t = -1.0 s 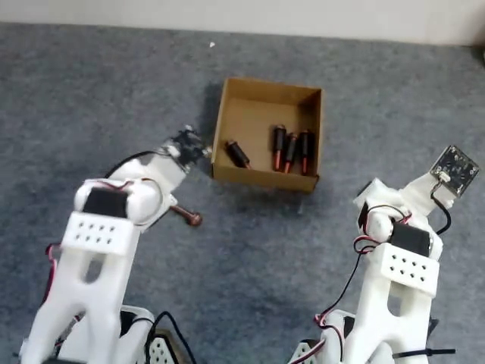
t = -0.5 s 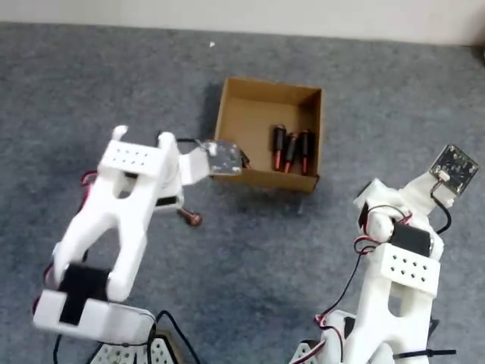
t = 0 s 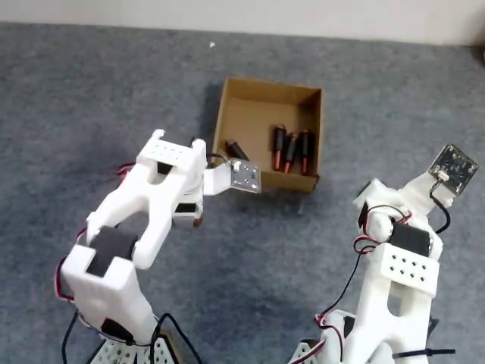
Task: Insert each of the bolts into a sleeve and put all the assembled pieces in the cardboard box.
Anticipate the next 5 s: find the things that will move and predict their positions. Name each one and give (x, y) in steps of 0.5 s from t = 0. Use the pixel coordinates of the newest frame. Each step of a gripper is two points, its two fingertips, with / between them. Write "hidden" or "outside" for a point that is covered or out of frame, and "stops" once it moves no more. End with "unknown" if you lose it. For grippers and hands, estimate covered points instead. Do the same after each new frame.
copper bolt: (183, 213) hidden hidden hidden (210, 157) (226, 162) (245, 169) (249, 173) (254, 187) (263, 198) (273, 195)
black sleeve: hidden hidden (355, 188) (318, 197) (269, 208) (250, 212) (247, 213) (248, 212) (255, 207) (263, 203) (273, 200)
left gripper: (186, 200)/(180, 218) (187, 199)/(183, 208) (182, 181)/(184, 189) (176, 162)/(183, 167) (191, 152)/(203, 157) (219, 156)/(233, 162) (237, 162)/(252, 168) (242, 167)/(257, 173) (240, 182)/(259, 188) (216, 193)/(236, 199) (175, 198)/(191, 203)
right gripper: (368, 190)/(377, 184) (368, 190)/(377, 184) (355, 186)/(366, 184) (308, 194)/(323, 194) (259, 208)/(278, 205) (241, 213)/(258, 206) (238, 213)/(254, 204) (240, 213)/(256, 205) (248, 208)/(263, 201) (255, 203)/(273, 197) (264, 198)/(284, 194)

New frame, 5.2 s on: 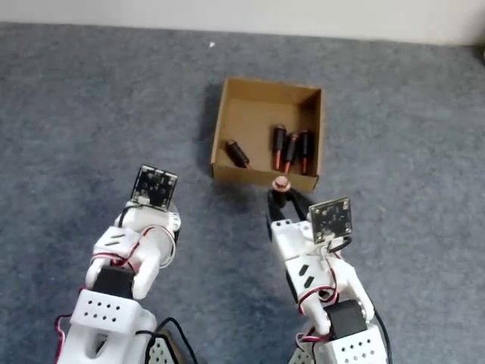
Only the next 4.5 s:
copper bolt: (280, 193) (293, 171) (275, 121) (259, 146) (256, 149) (253, 151) (249, 153) stops
black sleeve: (280, 197) (293, 175) (275, 127) (264, 151) (261, 154) (258, 158) (255, 162) stops
left gripper: (158, 201)/(172, 205) (152, 199)/(167, 202) (152, 199)/(167, 202) (152, 199)/(167, 202) (149, 195)/(163, 200) (146, 191)/(159, 197) (143, 187)/(155, 195) (145, 235)/(155, 238) (145, 257)/(155, 259) (145, 257)/(155, 259)
right gripper: (271, 195)/(290, 192) (282, 174)/(302, 171) (264, 124)/(286, 123) (261, 148)/(280, 132) (270, 160)/(284, 149) (278, 173)/(289, 167) (287, 186)/(293, 184) (295, 229)/(301, 227) (298, 258)/(305, 256) (298, 258)/(305, 256)

